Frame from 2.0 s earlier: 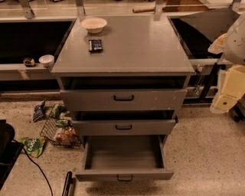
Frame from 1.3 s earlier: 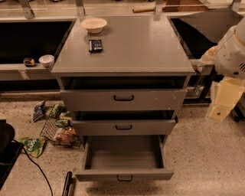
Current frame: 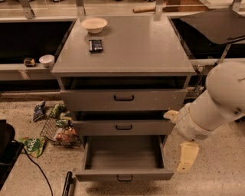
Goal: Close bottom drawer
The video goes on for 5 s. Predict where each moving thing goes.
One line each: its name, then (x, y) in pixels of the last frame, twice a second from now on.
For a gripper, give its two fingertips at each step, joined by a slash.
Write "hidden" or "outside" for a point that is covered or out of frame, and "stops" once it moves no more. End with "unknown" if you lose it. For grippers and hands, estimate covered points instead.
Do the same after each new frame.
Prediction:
robot gripper with cream fingers: (164, 116)/(181, 171) (154, 130)/(168, 180) (143, 142)/(157, 188) (146, 144)/(161, 188) (156, 148)/(172, 190) (158, 153)/(175, 193) (160, 157)/(177, 194) (155, 160)/(169, 194) (149, 167)/(160, 194) (144, 177)/(150, 192) (139, 186)/(140, 189)

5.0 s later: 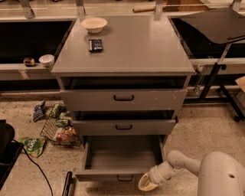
grey bottom drawer with black handle: (124, 158) (124, 158) (124, 158) (124, 158) (124, 157) (124, 154) (124, 150) stops
robot gripper with cream fingers: (139, 186)/(140, 189) (140, 186)/(141, 189) (139, 186)/(141, 189) (140, 184)/(141, 187) (140, 182)/(142, 185) (139, 174)/(144, 192) (141, 165)/(150, 194) (143, 167)/(150, 188) (145, 172)/(148, 182) (145, 175)/(146, 178) (144, 172)/(145, 174)

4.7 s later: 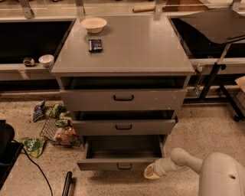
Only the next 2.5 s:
grey bottom drawer with black handle: (124, 150) (124, 149) (124, 148) (124, 146) (124, 142) (124, 138)
robot gripper with cream fingers: (144, 175)/(146, 177) (143, 170)/(145, 173) (144, 167)/(145, 170) (144, 164)/(146, 167) (144, 155)/(146, 168) (147, 147)/(152, 172)

